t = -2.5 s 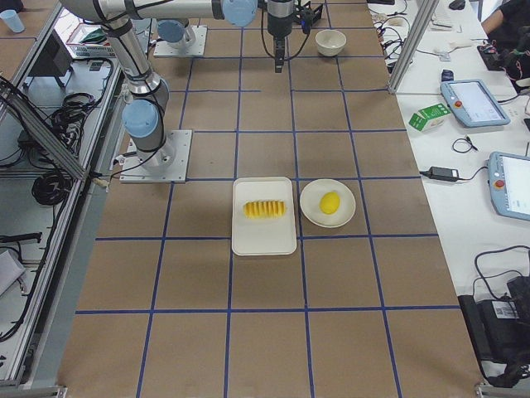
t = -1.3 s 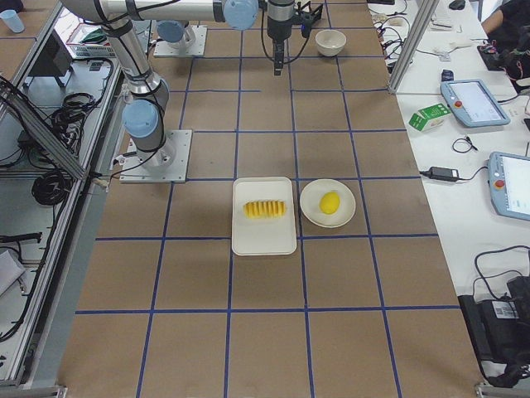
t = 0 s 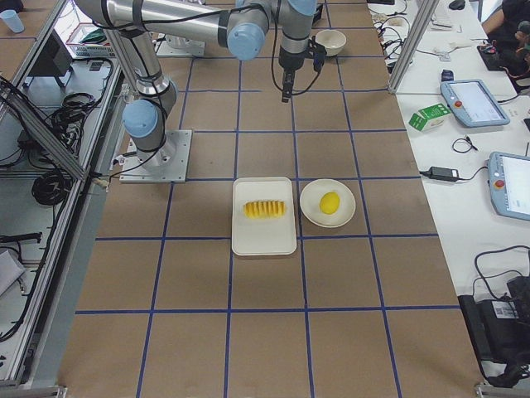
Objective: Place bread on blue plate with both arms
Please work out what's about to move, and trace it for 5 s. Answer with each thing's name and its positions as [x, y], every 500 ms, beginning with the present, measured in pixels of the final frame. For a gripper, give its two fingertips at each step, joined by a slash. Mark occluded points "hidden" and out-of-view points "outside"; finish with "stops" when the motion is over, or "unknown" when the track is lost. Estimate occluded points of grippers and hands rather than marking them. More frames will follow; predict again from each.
yellow ridged bread: [264, 209] [264, 209] [264, 209] [264, 209] [264, 209] [264, 209] [264, 209] [264, 208] [266, 200] [268, 189] [272, 174]
black robot gripper: [285, 102]/[286, 95] [289, 144]/[290, 135] [284, 168]/[286, 158] [279, 189]/[281, 180] [274, 209]/[275, 199] [271, 214]/[272, 203] [268, 218]/[269, 207] [269, 216]/[270, 207] [271, 206]/[272, 198] [273, 194]/[273, 187] [276, 178]/[276, 171]

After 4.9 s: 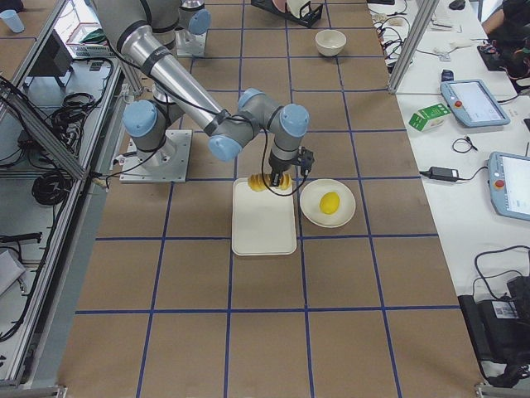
yellow ridged bread: [270, 182] [276, 154] [282, 126] [284, 107] [283, 98] [282, 89] [286, 84] [287, 80] [284, 77] [278, 79] [275, 82]
blue plate: hidden hidden hidden [273, 50] [277, 66] [280, 82] [280, 85] stops
black robot gripper: [274, 186]/[275, 178] [280, 158]/[281, 150] [285, 129]/[286, 123] [288, 111]/[289, 104] [287, 102]/[288, 95] [286, 93]/[287, 86] [289, 88]/[289, 82] [289, 83]/[290, 77] [285, 80]/[286, 74] [280, 83]/[281, 77] [277, 85]/[278, 79]

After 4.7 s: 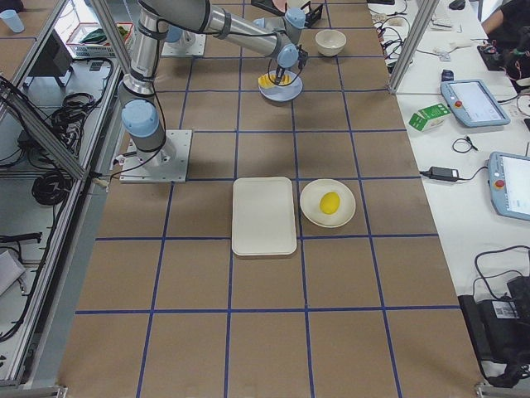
black robot gripper: [277, 84]/[278, 78] [277, 87]/[278, 79] [283, 83]/[284, 76] [289, 79]/[290, 73] [288, 79]/[289, 72] [283, 80]/[283, 73] [281, 78]/[281, 71] stops

